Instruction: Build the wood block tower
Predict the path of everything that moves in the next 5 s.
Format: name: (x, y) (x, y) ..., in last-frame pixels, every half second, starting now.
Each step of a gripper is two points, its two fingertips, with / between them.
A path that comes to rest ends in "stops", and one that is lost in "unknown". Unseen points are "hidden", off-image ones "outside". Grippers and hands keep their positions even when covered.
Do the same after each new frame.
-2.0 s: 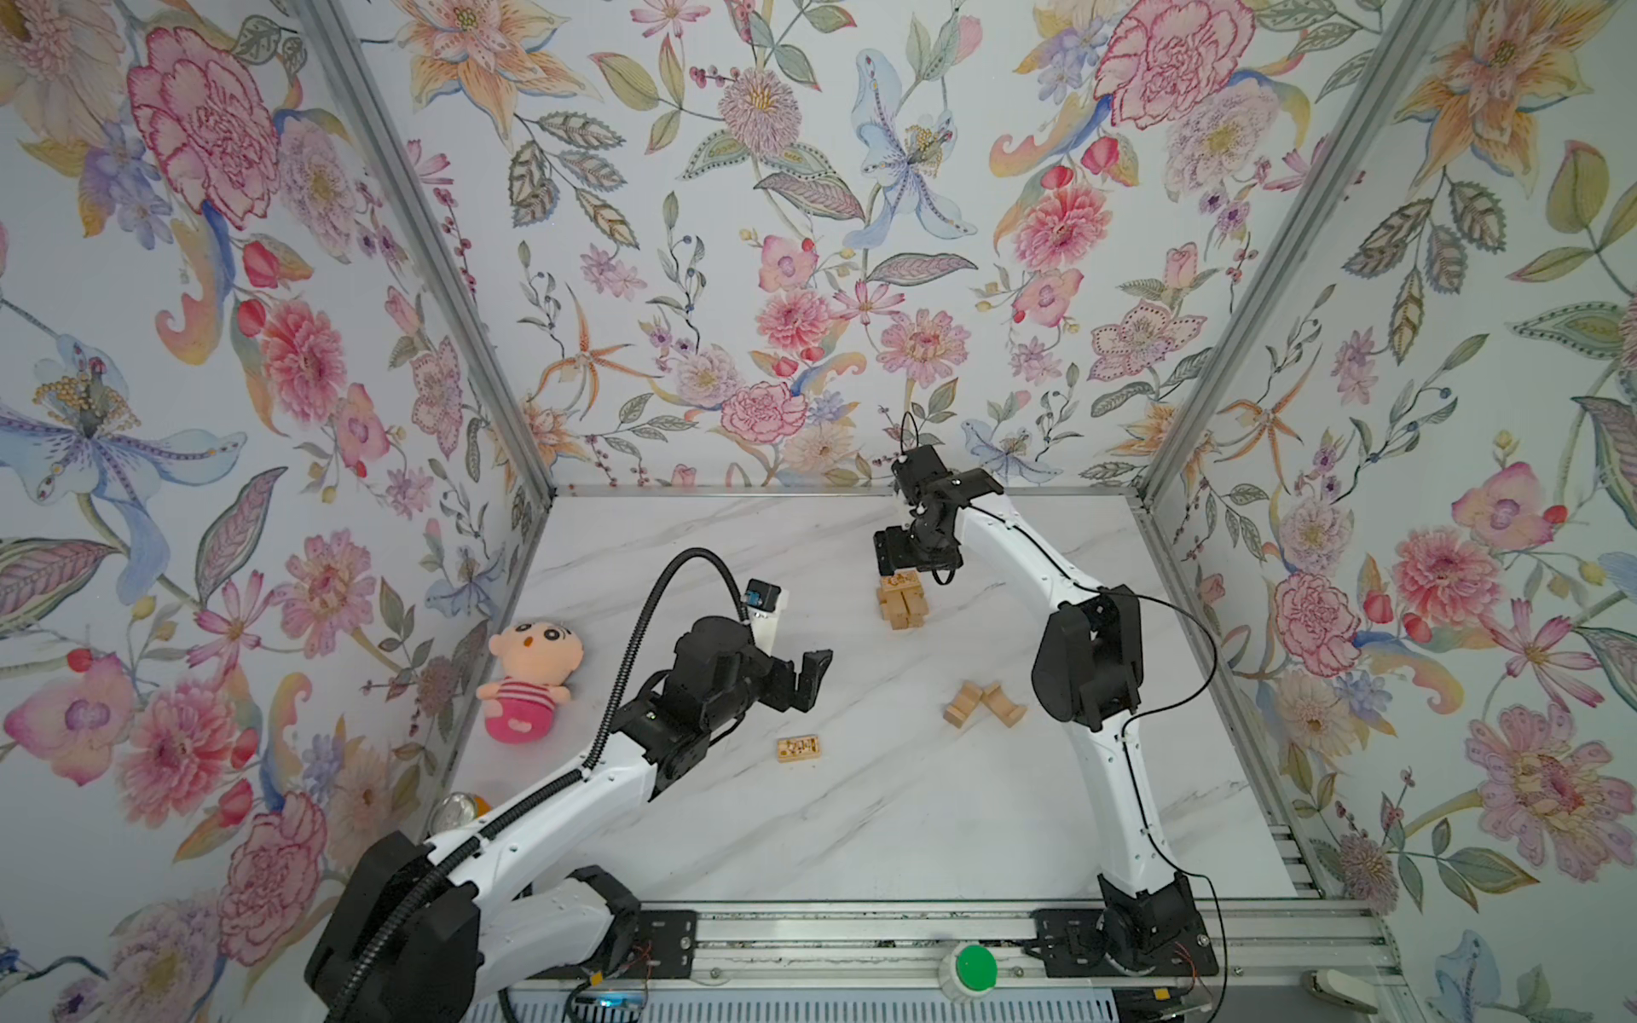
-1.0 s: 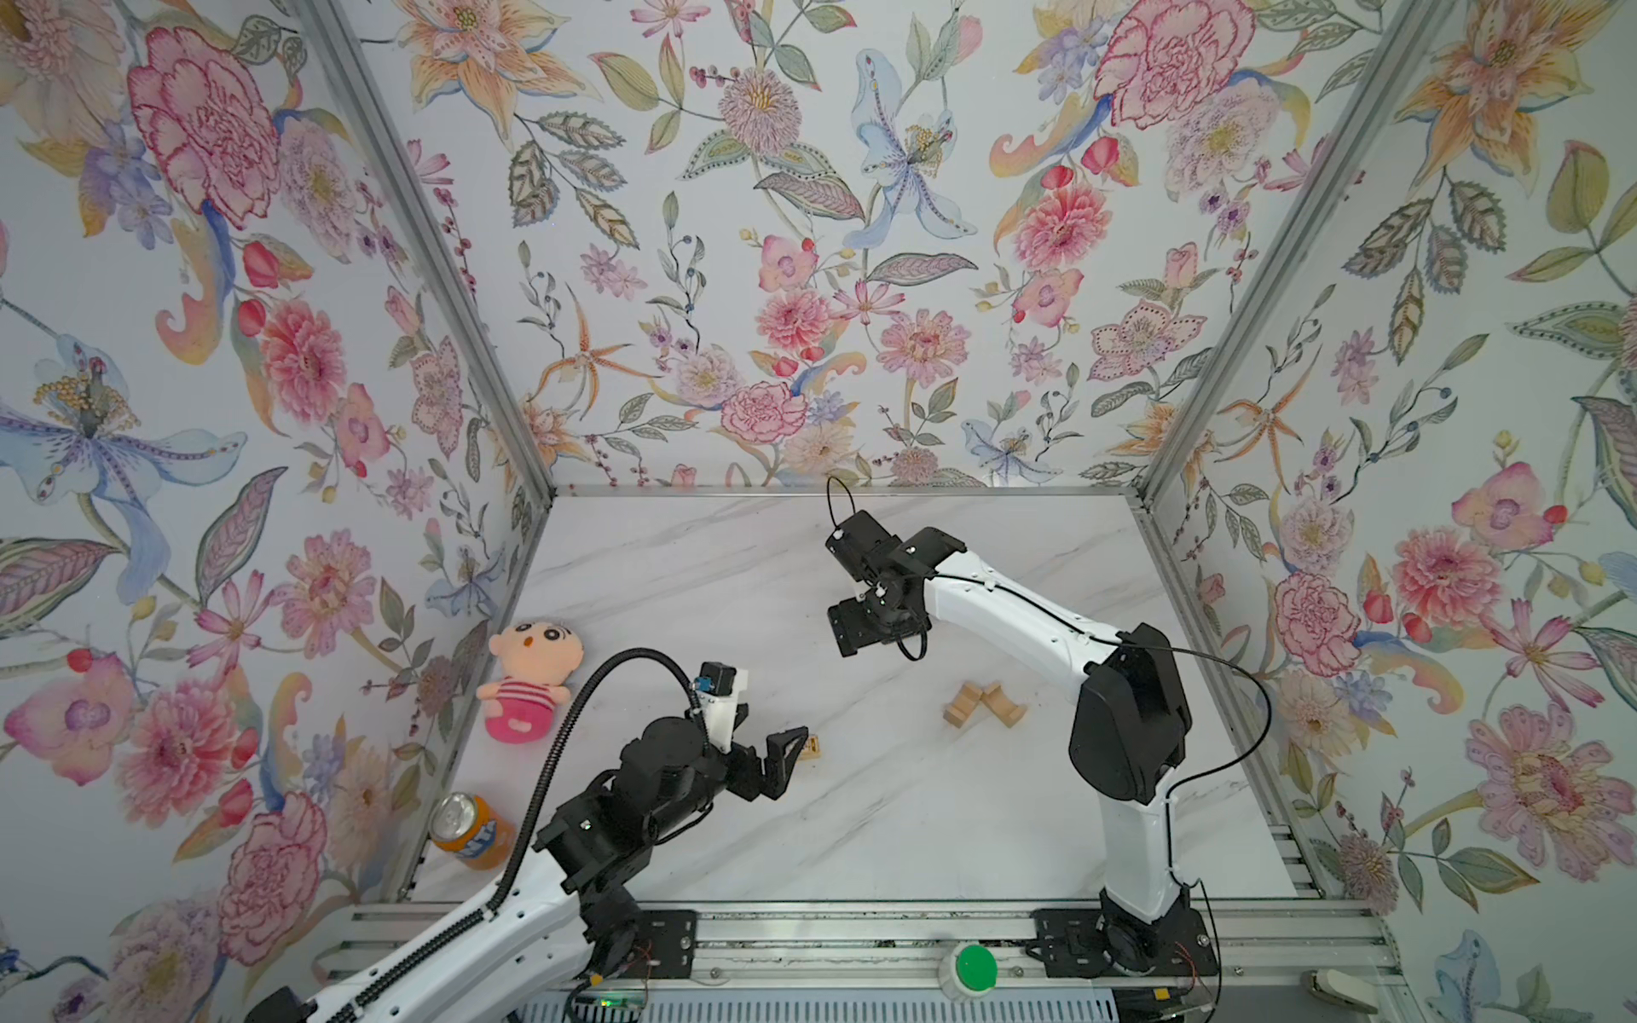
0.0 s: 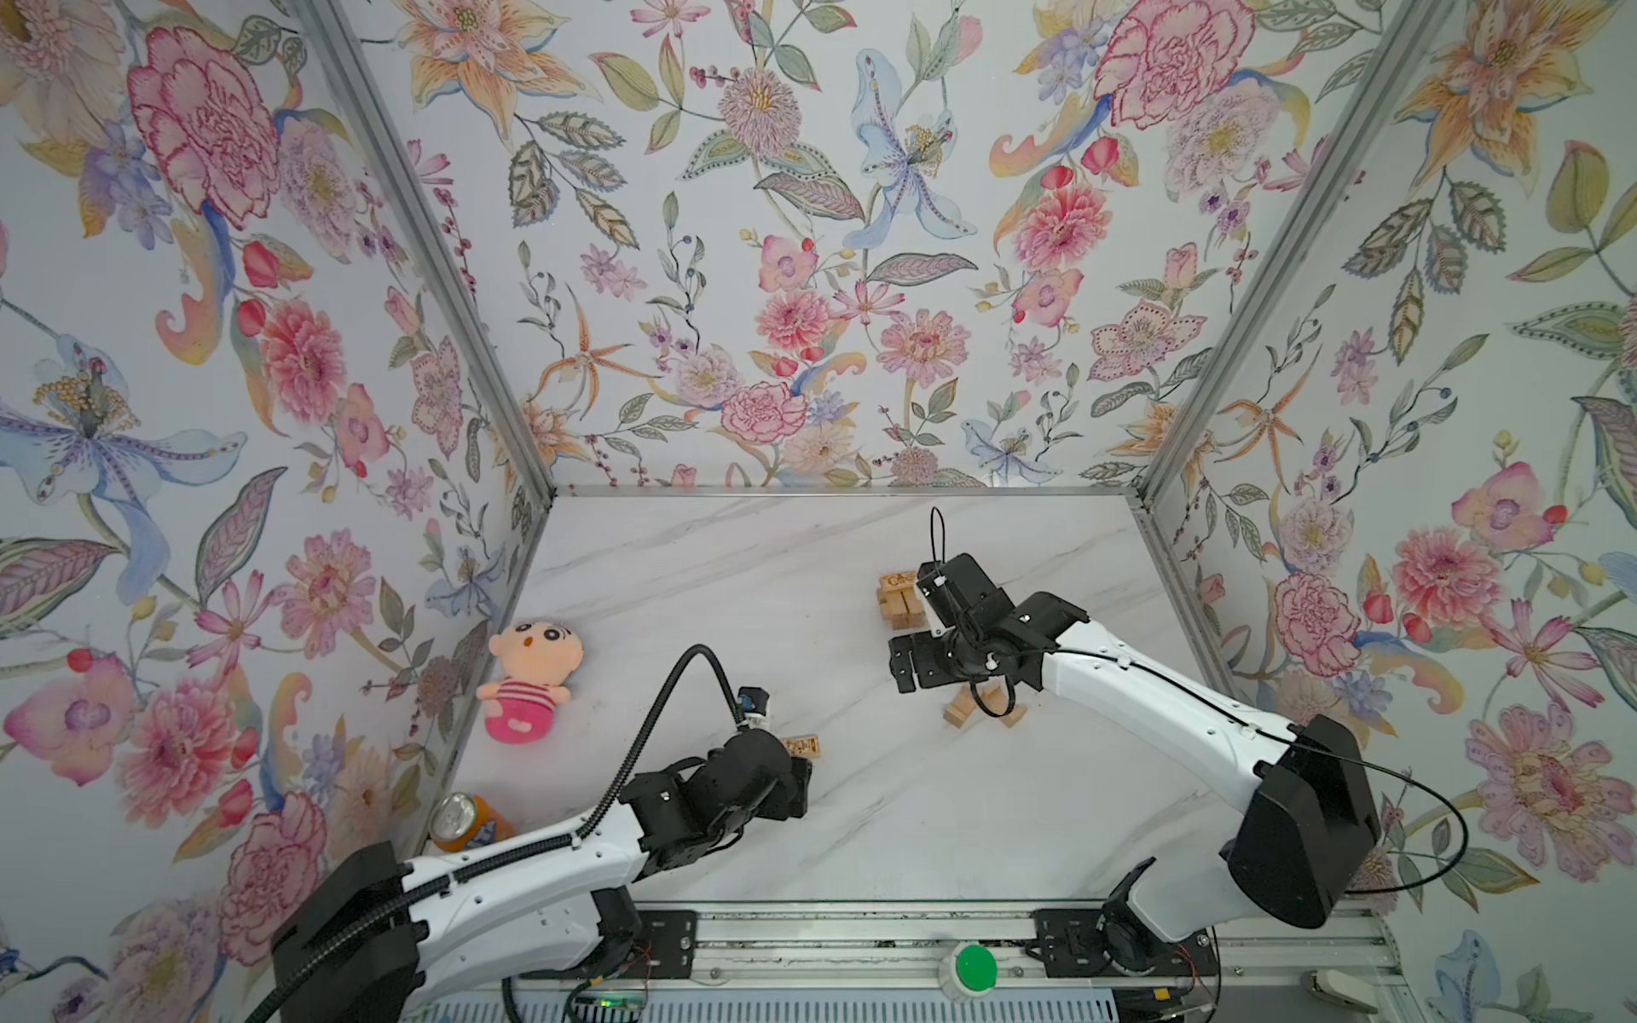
robot's left gripper: (755, 762)/(811, 769) (781, 745)/(834, 747) (771, 755)/(822, 755) (773, 750)/(820, 749) (777, 751)/(819, 749) (786, 734)/(828, 734) (827, 669)/(869, 670) (879, 584)/(920, 586) (879, 585)/(918, 588) (879, 600)/(918, 602) (885, 589)/(924, 587)
robot's right gripper: (892, 669)/(955, 656) (923, 680)/(986, 667) (934, 688)/(997, 675) (929, 699)/(985, 683) (933, 702)/(989, 688) (939, 703)/(995, 691) (956, 696)/(1013, 690) (973, 681)/(1034, 679) (983, 675)/(1044, 675) stops

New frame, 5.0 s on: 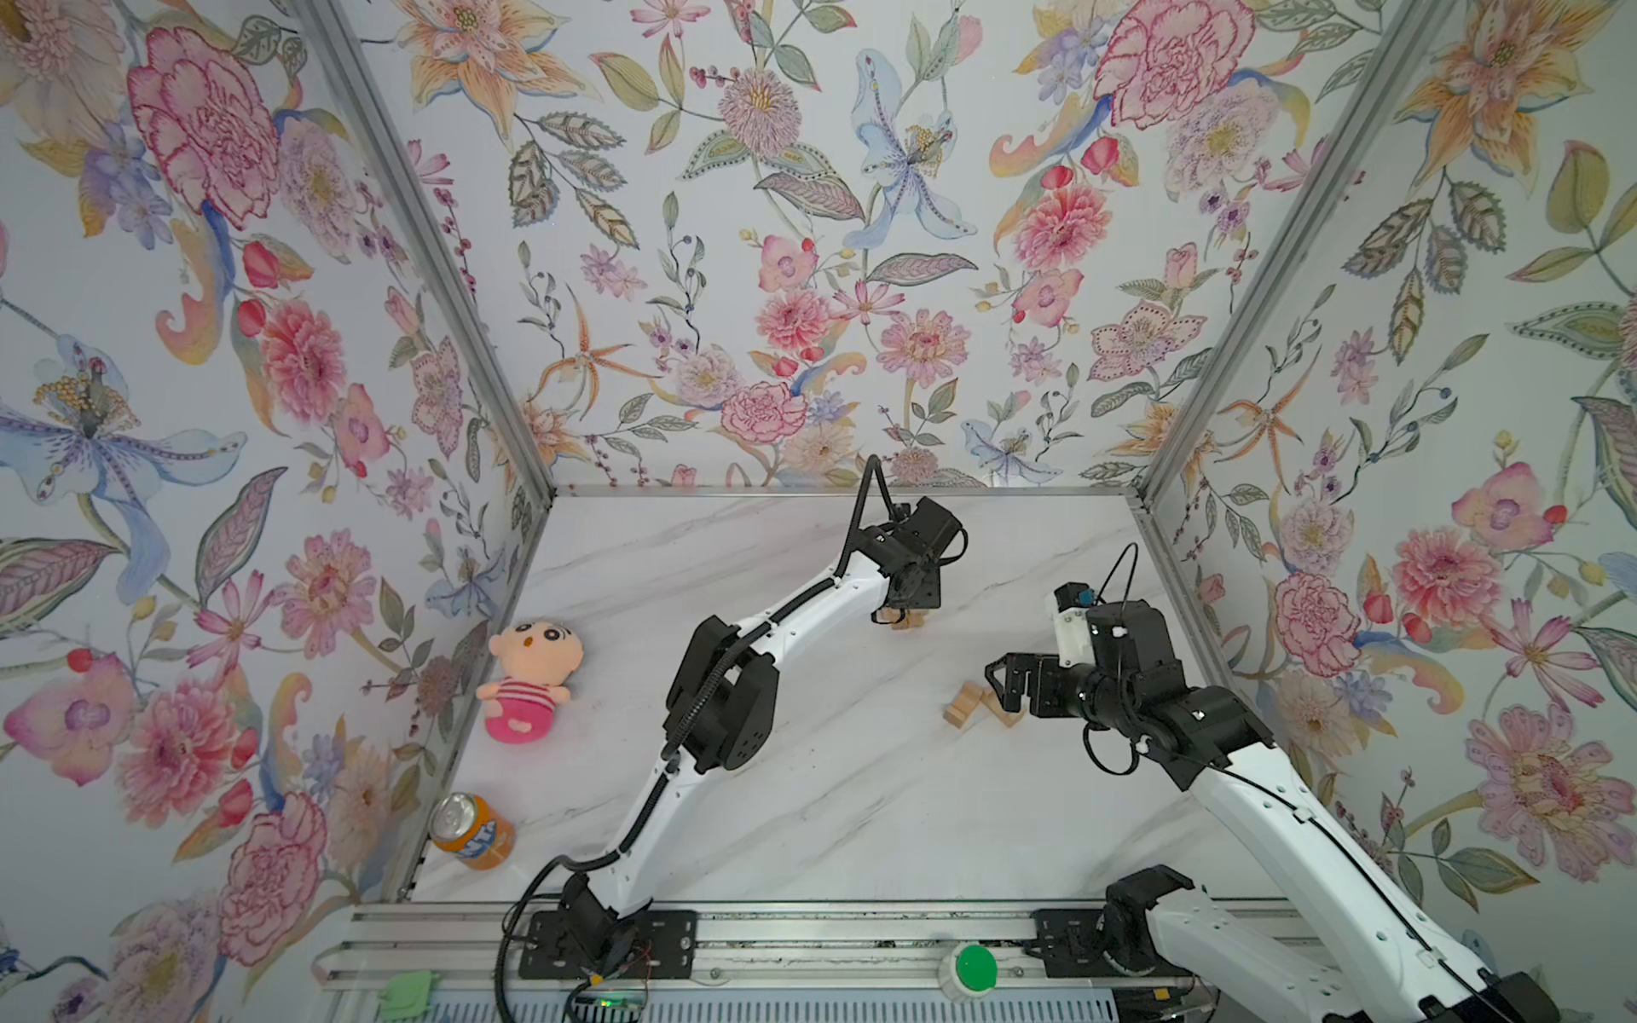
robot's left gripper: (885, 589)/(924, 587) (889, 591)/(928, 589) (887, 594)/(926, 593) (886, 596)/(924, 594) (886, 600)/(924, 598) (885, 601)/(923, 599) (886, 597)/(927, 595) (885, 598)/(928, 595) (889, 548)/(936, 545) (786, 615)/(844, 618) (743, 640)/(806, 649)
robot's right gripper: (988, 671)/(1049, 673) (982, 671)/(1042, 673) (981, 669)/(1041, 671) (983, 668)/(1042, 671) (985, 667)/(1045, 671) (986, 668)/(1046, 672) (989, 665)/(1048, 670) (990, 664)/(1049, 670) (993, 662)/(1052, 667) (936, 642)/(990, 642) (888, 596)/(943, 595)

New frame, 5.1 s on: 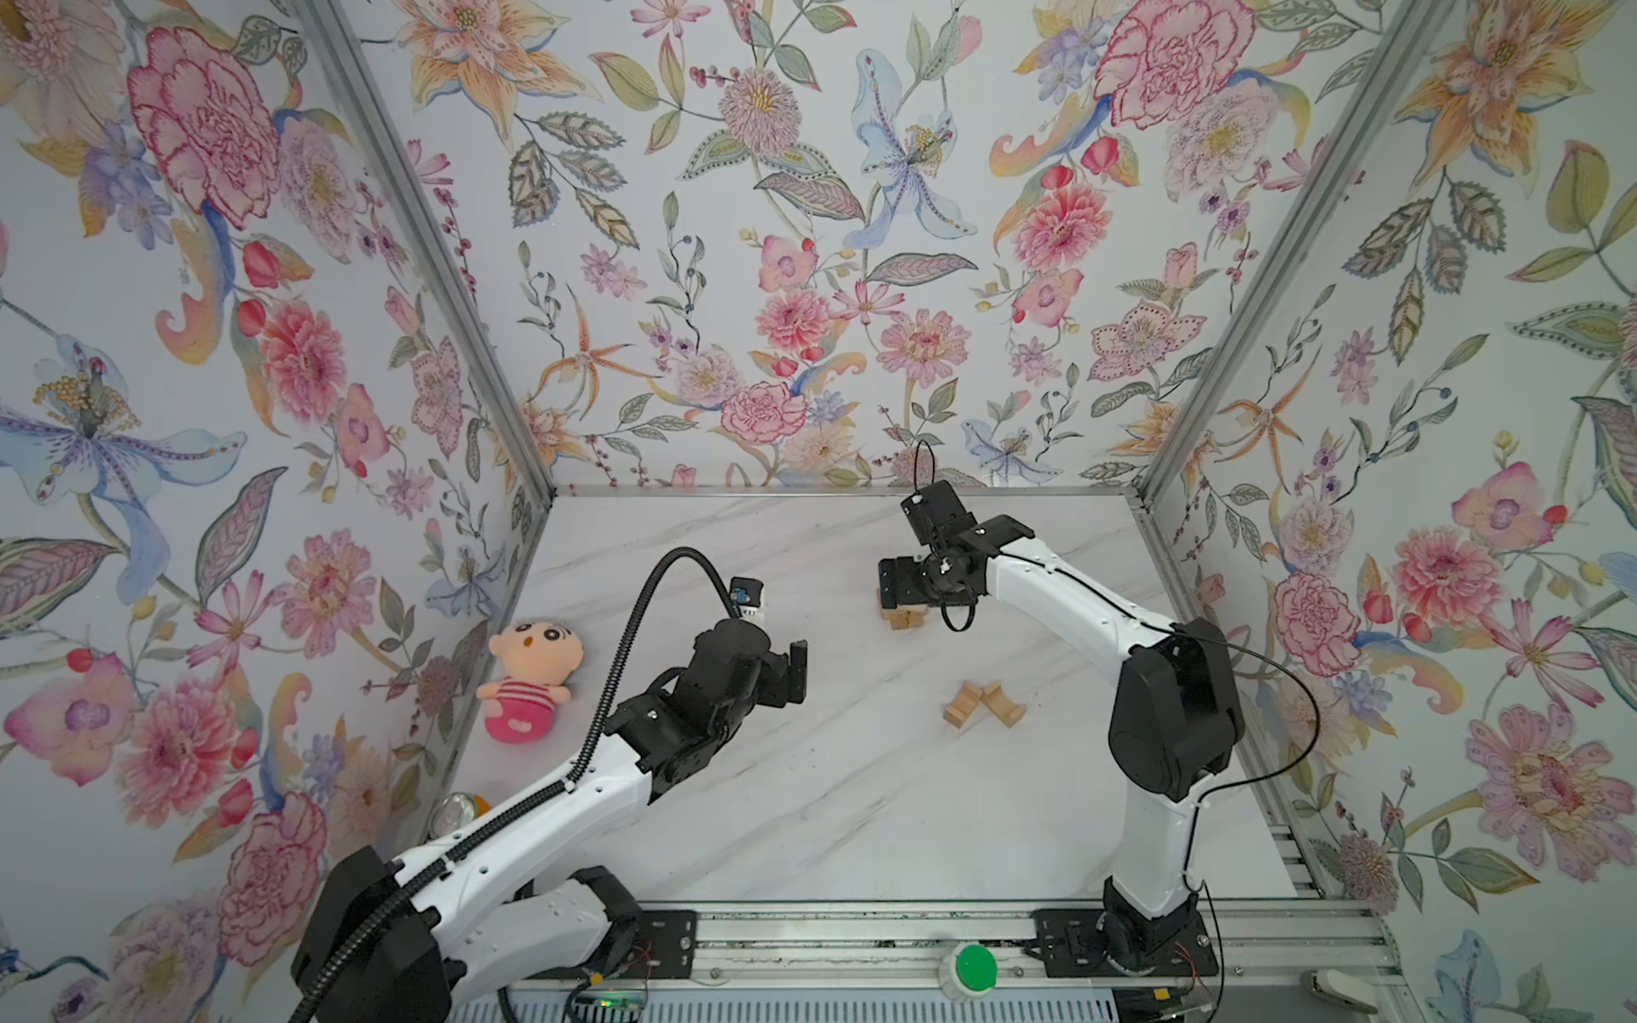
robot's left gripper: (740, 636)/(804, 646) (717, 632)/(780, 639) (711, 631)/(774, 637) (708, 633)/(771, 638) (703, 631)/(765, 634) stops
robot's right gripper: (884, 594)/(939, 592) (882, 604)/(930, 601) (887, 597)/(932, 596) (887, 603)/(928, 602) (886, 597)/(929, 596) (879, 592)/(919, 588) (886, 609)/(922, 605) (877, 634)/(910, 630) (875, 647)/(907, 644) (888, 634)/(920, 632) (892, 634)/(924, 632)

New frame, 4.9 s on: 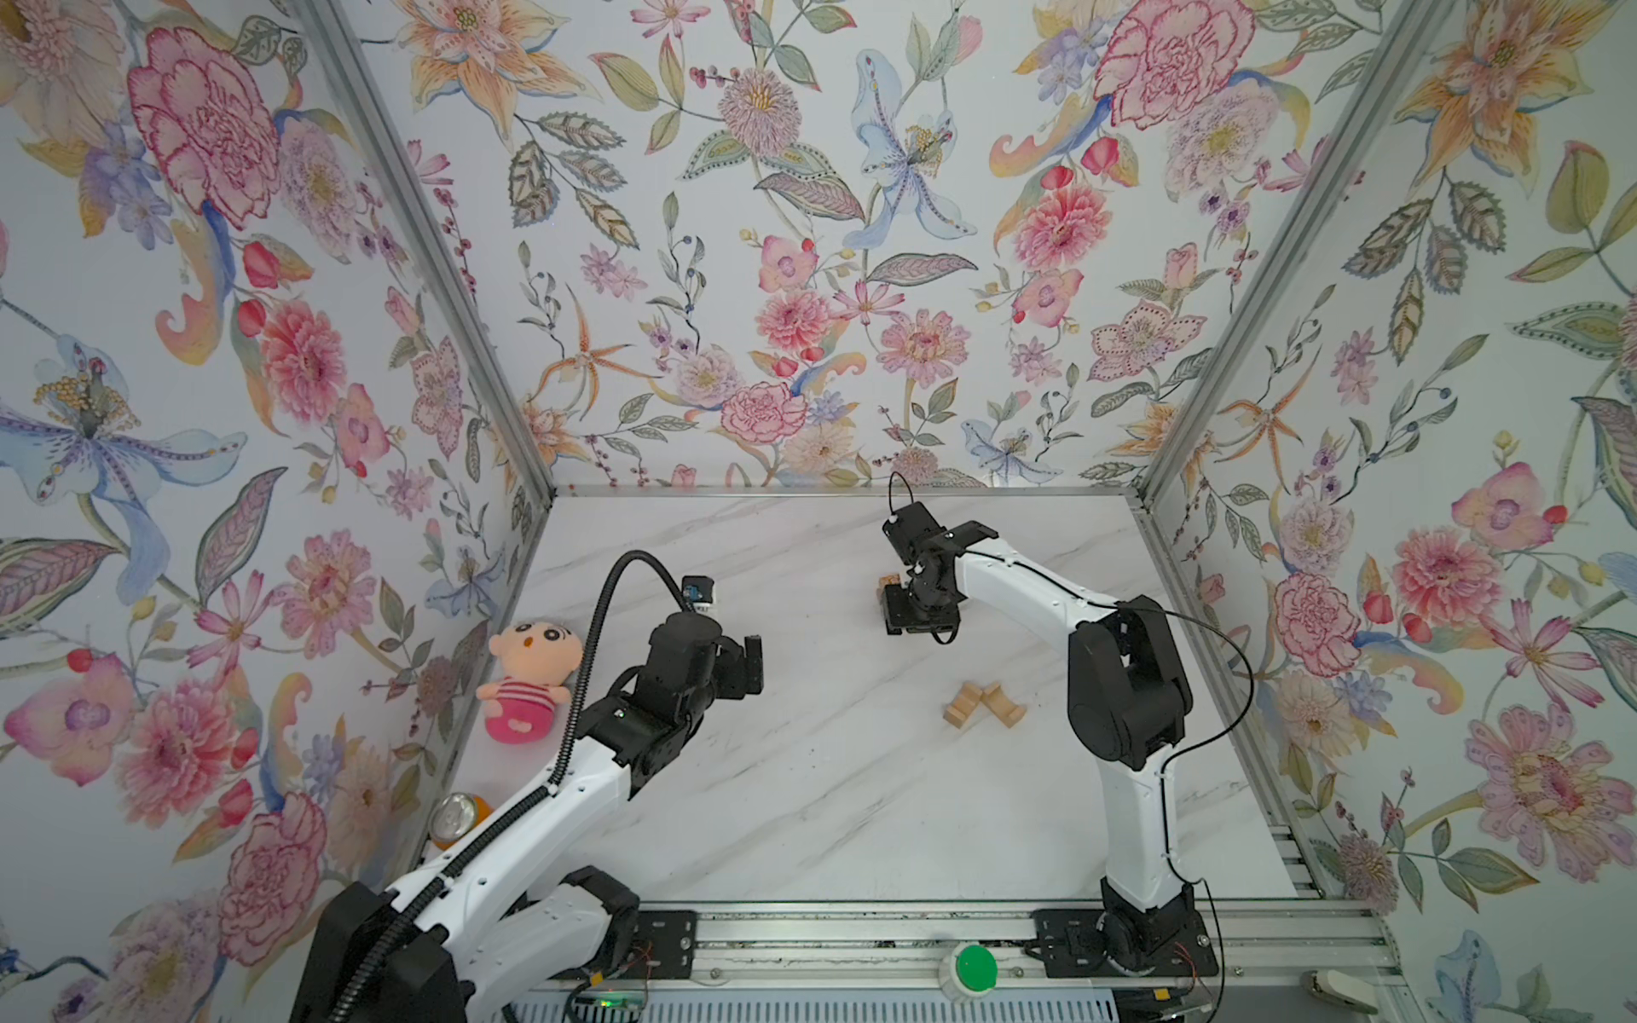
robot's right gripper: (890, 630)/(922, 628) (882, 636)/(915, 633) (872, 632)/(904, 629) (884, 625)/(916, 623) (889, 616)/(922, 614) (891, 606)/(924, 604) stops

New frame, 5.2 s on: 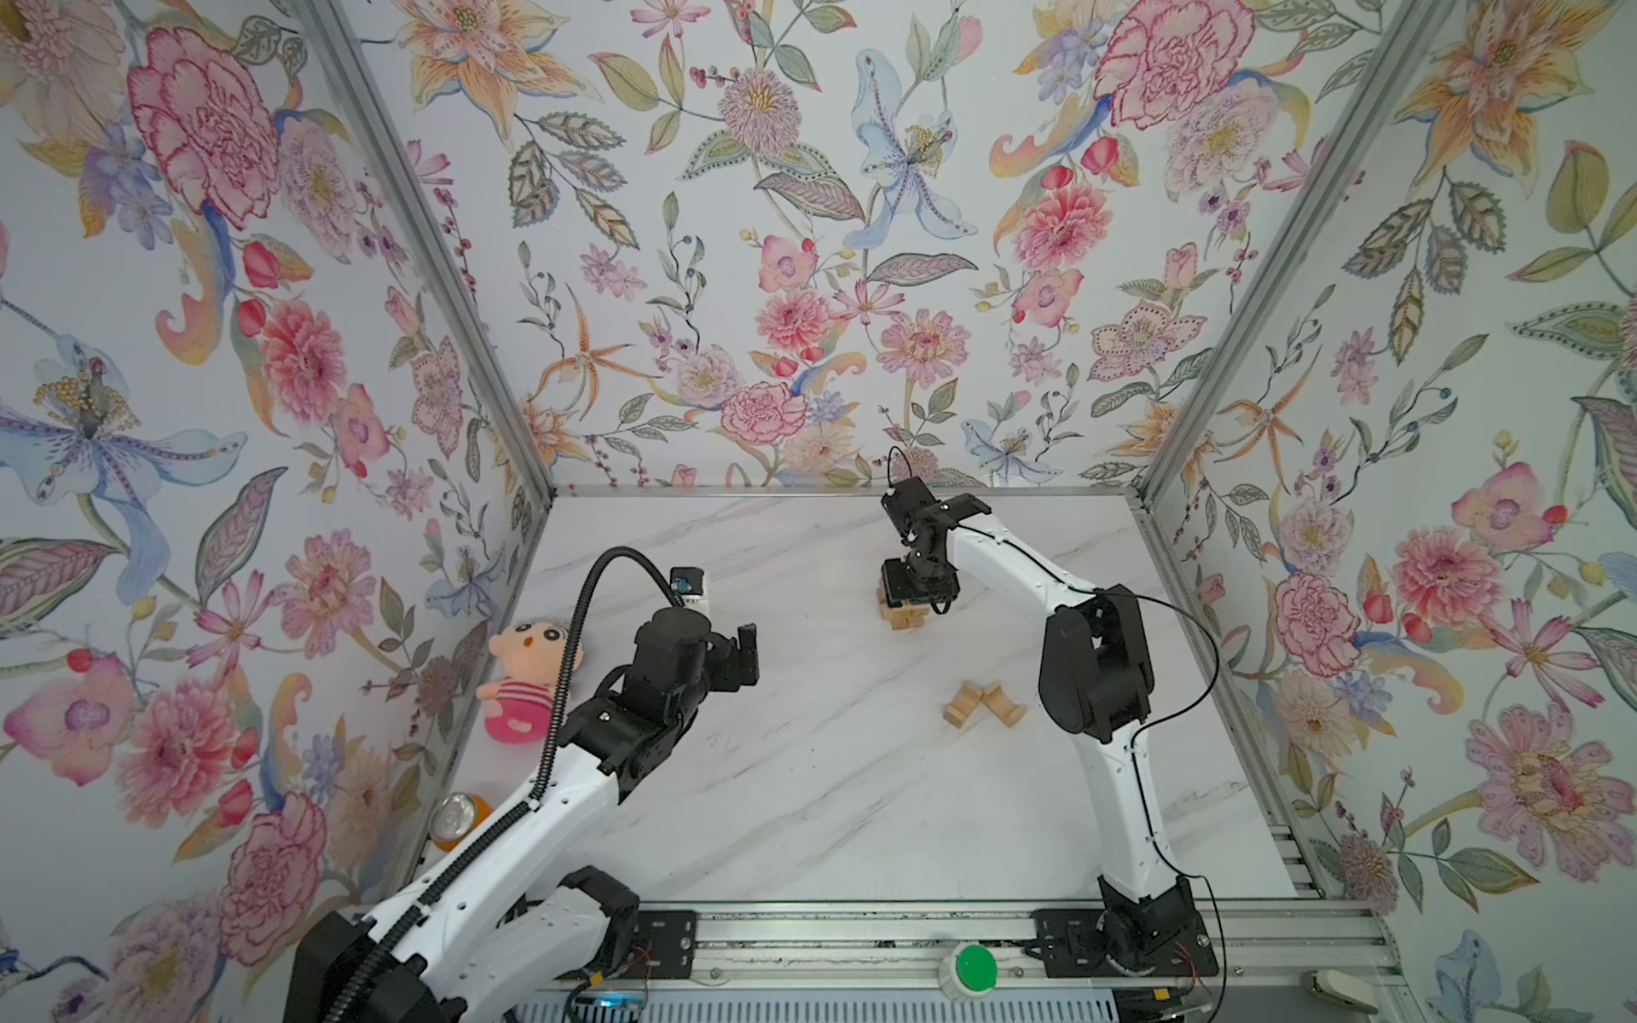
robot's left gripper: (688, 628)/(753, 629) (691, 628)/(755, 630) (691, 629)/(756, 631) (692, 630)/(756, 632) (692, 630)/(756, 632) (692, 630)/(756, 632) (692, 630)/(756, 632) (692, 630)/(756, 632) (687, 624)/(752, 626) (675, 635)/(742, 636) (711, 682)/(772, 687)
robot's right gripper: (892, 603)/(926, 599) (890, 596)/(924, 591) (888, 595)/(921, 589) (888, 596)/(921, 590) (888, 602)/(920, 596) (888, 602)/(920, 596) (889, 601)/(922, 596) (880, 604)/(934, 593) (891, 579)/(950, 568) (939, 637)/(1004, 625) (973, 695)/(1013, 693)

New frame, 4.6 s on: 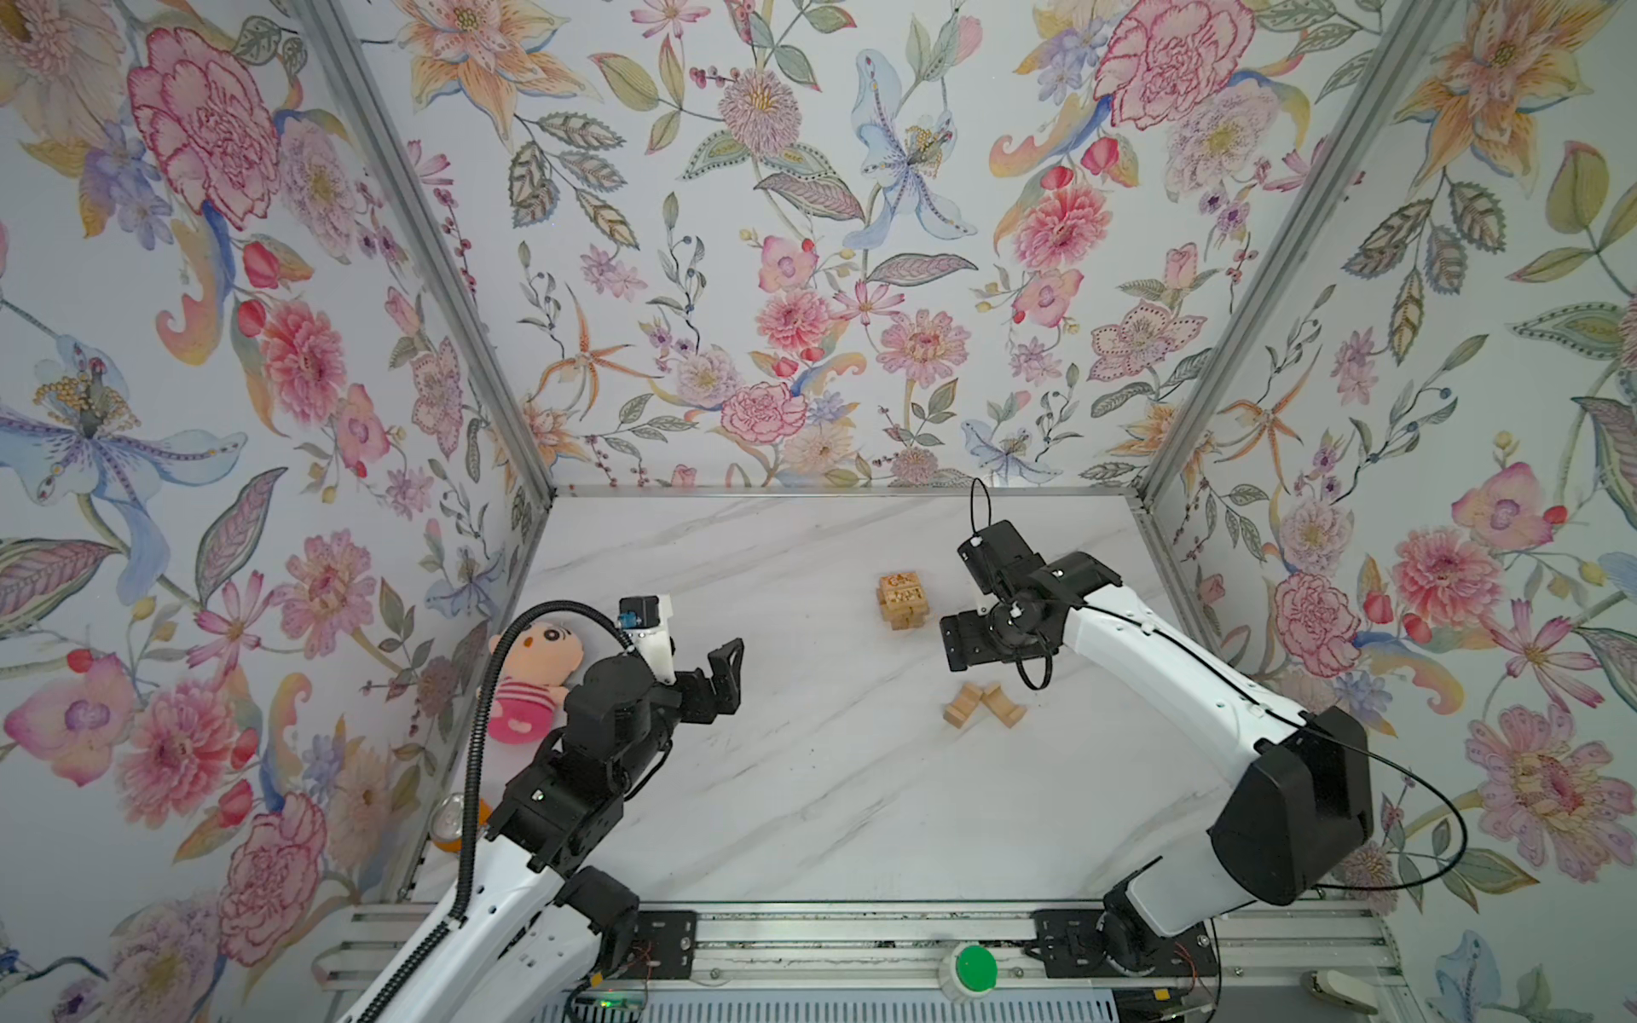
robot's left gripper: (675, 643)/(741, 644) (724, 686)/(784, 693) (746, 701)/(806, 709) (756, 679)/(819, 692) (754, 672)/(819, 686) stops
robot's right gripper: (951, 655)/(1012, 645) (972, 701)/(1013, 700) (983, 700)/(1023, 704) stops

